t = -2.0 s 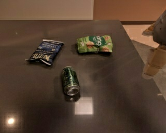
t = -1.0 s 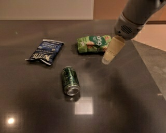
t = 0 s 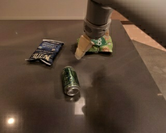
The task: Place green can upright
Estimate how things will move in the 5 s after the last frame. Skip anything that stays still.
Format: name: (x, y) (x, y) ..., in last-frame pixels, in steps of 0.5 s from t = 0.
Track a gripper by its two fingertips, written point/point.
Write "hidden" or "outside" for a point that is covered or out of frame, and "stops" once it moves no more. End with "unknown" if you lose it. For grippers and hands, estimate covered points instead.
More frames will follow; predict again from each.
green can: (71, 81) (71, 81) (71, 81) (71, 81) (71, 81) (71, 81) (71, 81) (71, 81) (71, 81) (70, 79) (68, 73)
robot gripper: (78, 58)/(107, 36) (74, 59)/(106, 39) (71, 59)/(105, 42) (65, 63)/(101, 47) (59, 66)/(97, 53) (55, 69)/(95, 60) (53, 74)/(93, 66) (54, 78)/(88, 70) (57, 79)/(83, 73) (60, 79)/(77, 72) (58, 75)/(73, 65)

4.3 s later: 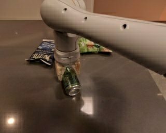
green can: (71, 81) (69, 75) (67, 69) (66, 67) (66, 64) (66, 62) (67, 63) (69, 63) (69, 64) (70, 63) (71, 62)
robot gripper: (60, 80)/(78, 74) (59, 76)/(75, 68) (57, 72)/(71, 61) (56, 68)/(68, 57) (54, 64)/(64, 52) (55, 61)/(63, 50) (57, 62)/(66, 50) (60, 64)/(68, 51) (61, 66)/(68, 51) (64, 67)/(69, 51) (65, 64)/(72, 49)

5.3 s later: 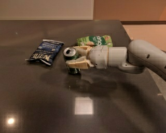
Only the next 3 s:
robot gripper: (66, 63)/(73, 48) (67, 62)/(74, 48) (67, 62)/(74, 49) (67, 63)/(74, 49) (67, 63)/(73, 50) (67, 66)/(74, 48) (68, 76)/(77, 44)

